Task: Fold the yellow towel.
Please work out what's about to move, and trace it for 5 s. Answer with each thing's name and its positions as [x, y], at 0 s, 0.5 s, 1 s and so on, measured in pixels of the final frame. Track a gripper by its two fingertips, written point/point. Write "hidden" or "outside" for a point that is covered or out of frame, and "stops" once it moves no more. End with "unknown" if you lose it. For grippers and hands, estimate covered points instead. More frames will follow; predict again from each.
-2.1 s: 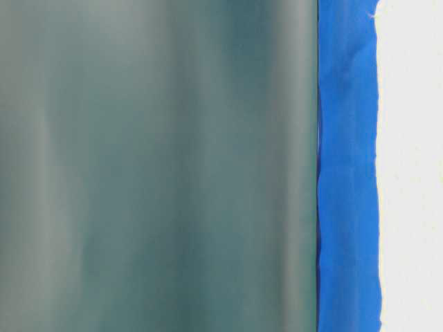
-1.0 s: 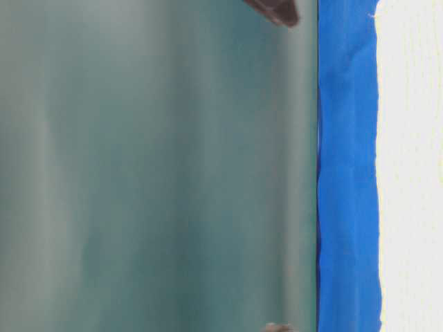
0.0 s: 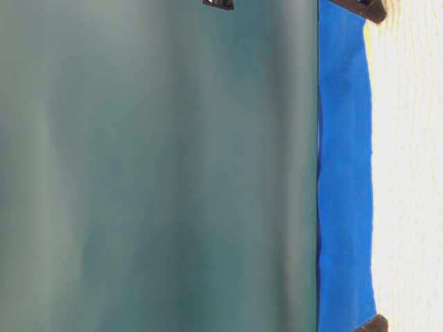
yellow checked towel: [408, 165] [405, 164] [397, 163] [391, 162] [407, 152] [437, 139] [439, 165] [439, 165] [439, 165] [439, 165] [436, 169]
left gripper: [386, 321]/[381, 317] [381, 325]/[376, 321] [359, 324]/[353, 318] outside outside outside outside outside outside outside outside
right gripper: [383, 19]/[378, 21] [375, 20]/[370, 24] [351, 25]/[346, 28] [345, 11]/[341, 11] outside outside outside outside outside outside outside

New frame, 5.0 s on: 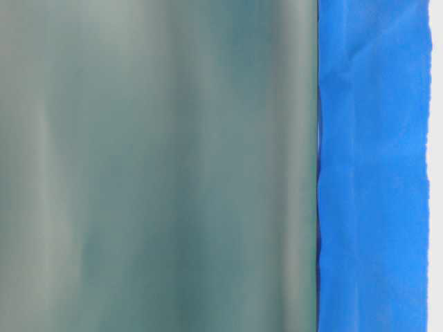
yellow checked towel: [436, 169] [425, 168] [399, 168] [370, 169] [359, 145] [359, 104] [360, 63] [364, 54] [371, 67] [379, 93] [387, 127]
left gripper: outside outside outside outside outside outside [330, 1]/[317, 0] [362, 15]/[352, 12] [418, 37]/[411, 33] [422, 83]/[412, 74] [389, 144]/[370, 129]
right gripper: outside outside outside [284, 15]/[279, 18] [277, 31]/[273, 34] [266, 58]/[262, 61] [256, 84]/[251, 88] [261, 105]/[256, 109] [276, 121]/[272, 125] [282, 132]/[277, 136] [281, 138]/[275, 141]

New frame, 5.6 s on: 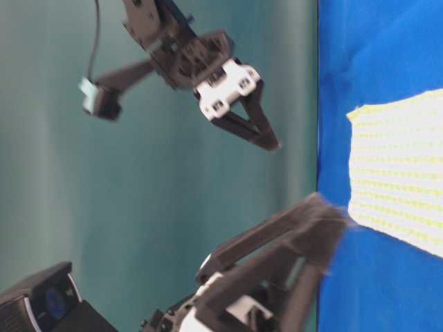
yellow checked towel: [397, 169] [397, 169] [397, 169] [397, 169] [397, 169] [396, 169] [394, 170] [387, 170] [381, 170] [394, 171] [409, 171]
left gripper: [347, 220]/[319, 198] [290, 256]/[274, 245] [282, 258]/[267, 249] [299, 220]/[290, 216] [346, 208]/[338, 203] [356, 204]/[350, 199] [354, 201]/[350, 197] [337, 208]/[333, 203] [323, 215]/[319, 210] [365, 239]/[358, 232] [408, 257]/[402, 250]
right gripper: [279, 145]/[271, 149] [262, 93]/[254, 98] [265, 84]/[256, 89] [292, 104]/[285, 108] [349, 113]/[343, 118] [360, 120]/[354, 126] [356, 126]/[351, 131] [338, 125]/[334, 129] [323, 123]/[318, 127] [358, 108]/[352, 114] [400, 93]/[393, 100]

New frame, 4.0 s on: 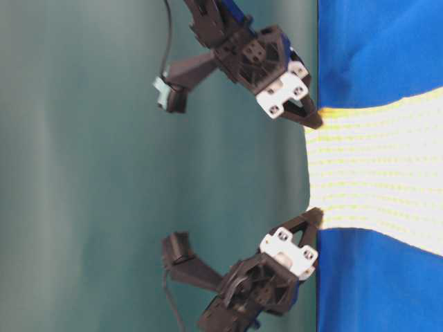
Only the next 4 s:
yellow checked towel: [381, 170] [393, 171] [408, 171] [426, 169] stops
left gripper: [322, 214]/[318, 209] [363, 238]/[357, 231] [406, 257]/[400, 249] [442, 264]/[440, 257] [442, 279]/[440, 261] [414, 313]/[410, 266] [313, 329]/[308, 331] outside outside
right gripper: [322, 123]/[317, 128] [357, 108]/[350, 115] [397, 93]/[391, 101] [442, 80]/[440, 87] [442, 67]/[442, 83] [414, 39]/[411, 72] [313, 14]/[302, 23] outside outside

